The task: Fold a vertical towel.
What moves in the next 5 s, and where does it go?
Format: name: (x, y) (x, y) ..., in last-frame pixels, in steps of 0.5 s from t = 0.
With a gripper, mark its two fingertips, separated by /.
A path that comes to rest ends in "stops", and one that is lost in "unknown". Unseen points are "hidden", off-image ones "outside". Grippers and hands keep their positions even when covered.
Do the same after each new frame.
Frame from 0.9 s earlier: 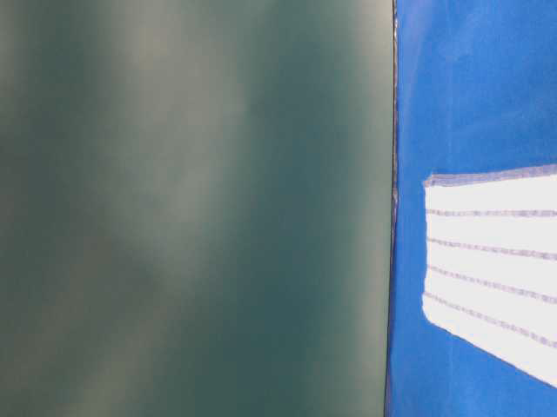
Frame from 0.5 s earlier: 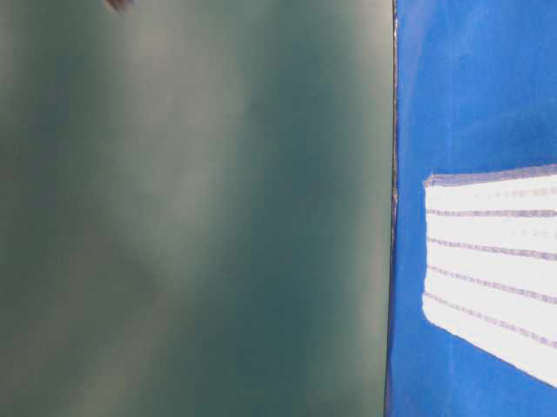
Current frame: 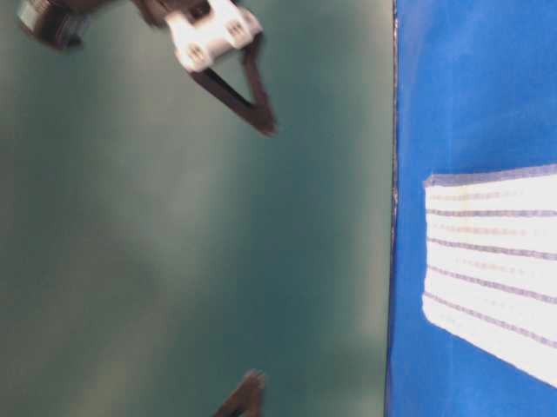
white towel with blue stripes: (498, 259) (498, 259) (498, 259) (498, 259) (483, 247) (467, 239) (444, 235) (433, 235) (486, 241) (521, 242) (521, 242)
left gripper: (253, 372)/(263, 376) (380, 305)/(391, 310) (423, 289)/(432, 295) (426, 296)/(434, 300) (394, 279)/(402, 283) (359, 269)/(367, 274) (317, 278)/(325, 283) (308, 300)/(316, 306) (424, 329)/(435, 337) (539, 349)/(553, 358) (550, 348)/(555, 357)
right gripper: (268, 136)/(276, 130) (403, 180)/(411, 174) (437, 193)/(443, 186) (431, 197)/(438, 190) (399, 181)/(406, 174) (366, 172)/(373, 165) (320, 170)/(328, 163) (309, 152)/(318, 145) (426, 134)/(438, 126) (541, 124)/(554, 115) (543, 129)/(554, 120)

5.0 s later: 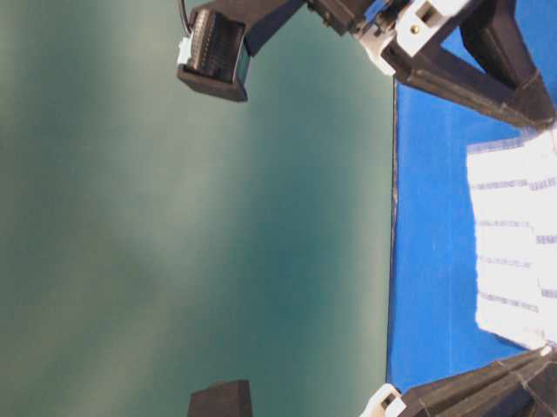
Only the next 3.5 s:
left gripper: (550, 347)/(555, 357) (509, 355)/(544, 383) (291, 375)/(309, 392) outside outside outside outside outside
right gripper: (543, 129)/(554, 120) (504, 124)/(536, 110) (264, 115)/(280, 104) outside outside outside outside outside

